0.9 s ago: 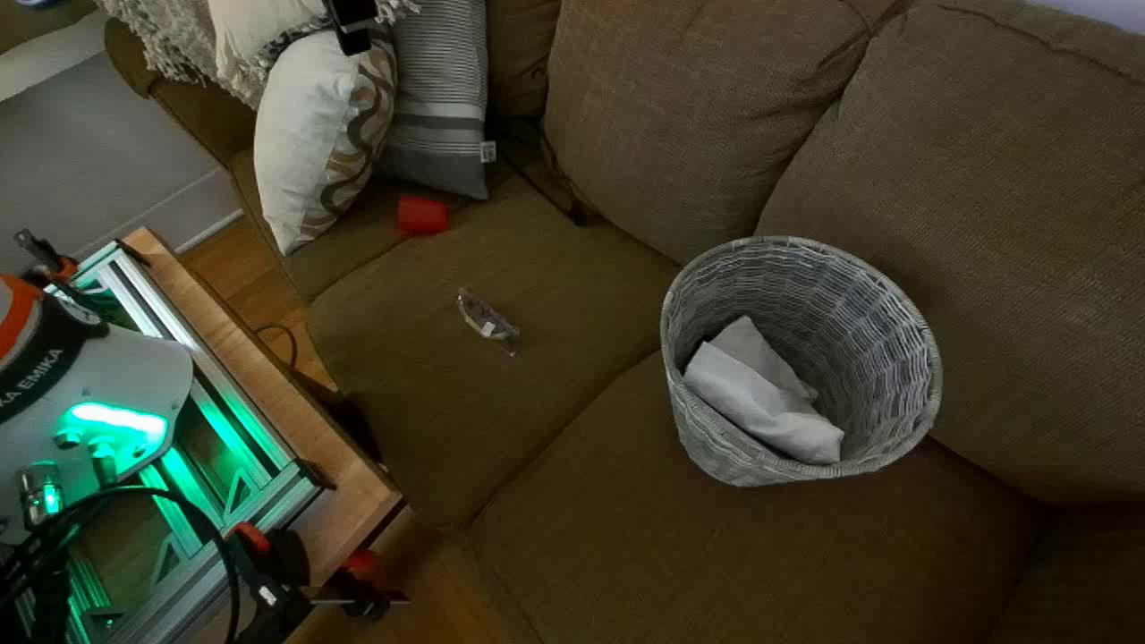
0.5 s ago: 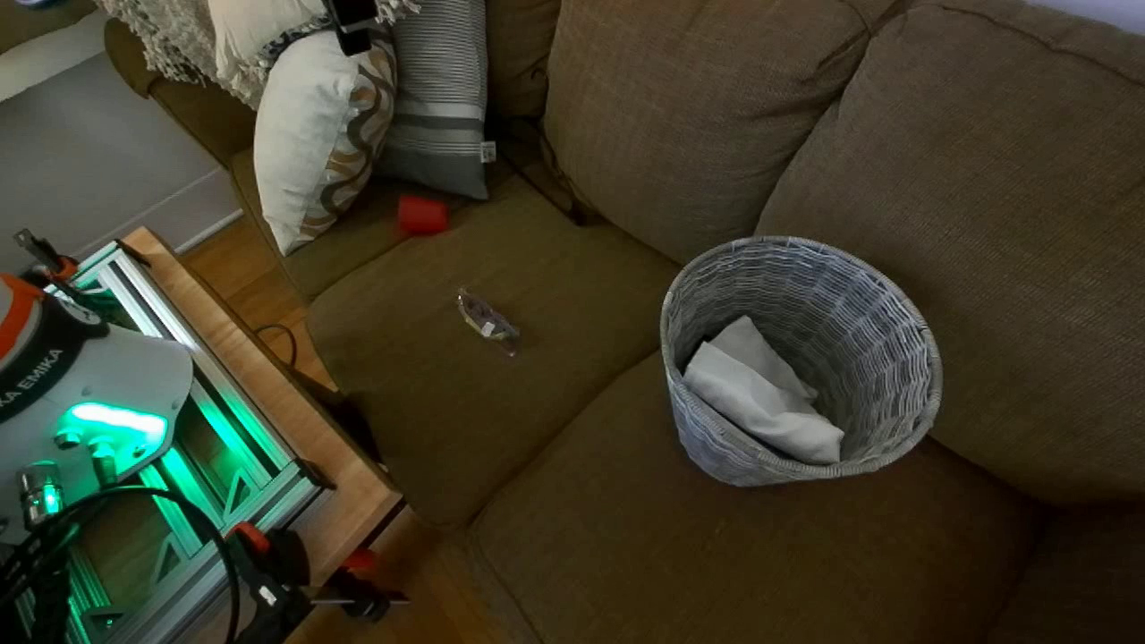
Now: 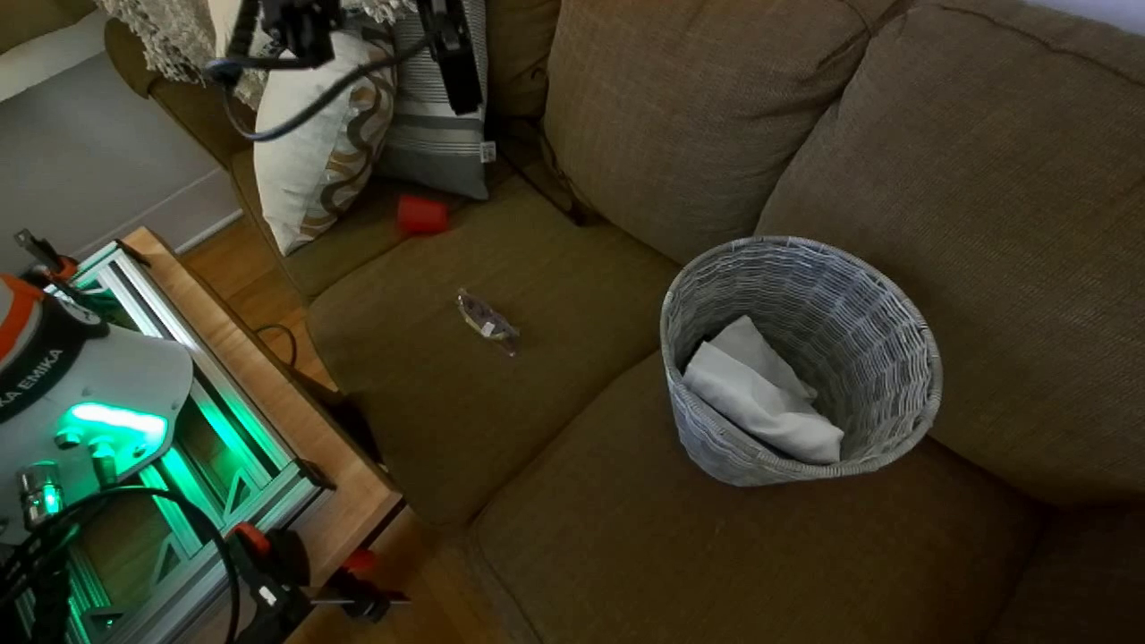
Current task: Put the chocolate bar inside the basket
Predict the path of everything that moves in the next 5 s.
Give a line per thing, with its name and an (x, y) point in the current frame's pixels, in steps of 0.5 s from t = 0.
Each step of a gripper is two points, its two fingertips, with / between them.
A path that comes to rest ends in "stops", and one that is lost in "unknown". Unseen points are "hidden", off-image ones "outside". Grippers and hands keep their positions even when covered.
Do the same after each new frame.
wrapped chocolate bar: (487, 320) (487, 320) (487, 320) (487, 320) (487, 320) (487, 320) (487, 320) (490, 320) (503, 290) (523, 232) (564, 191)
gripper: (466, 110)/(443, 34) (449, 213)/(449, 155) (442, 242)/(447, 189) (473, 263)/(496, 217) (479, 317)/(514, 288) (473, 311)/(512, 297) (487, 327)/(521, 315) (507, 342)/(527, 333) (520, 342)/(523, 341) (556, 250)/(558, 247) (562, 180)/(565, 178)

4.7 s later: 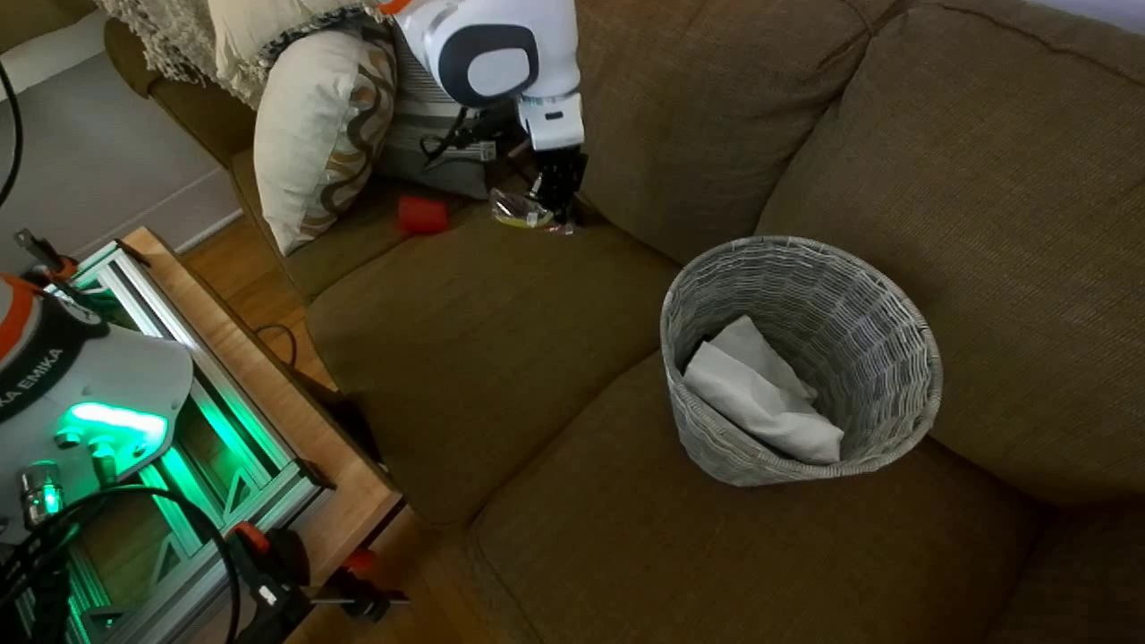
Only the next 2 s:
wrapped chocolate bar: (530, 213) (581, 180) (632, 147) (809, 139) (846, 354)
gripper: (562, 221)/(565, 219) (554, 177)/(557, 174) (664, 142)/(668, 137) (871, 123)/(880, 114) (875, 295)/(915, 270)

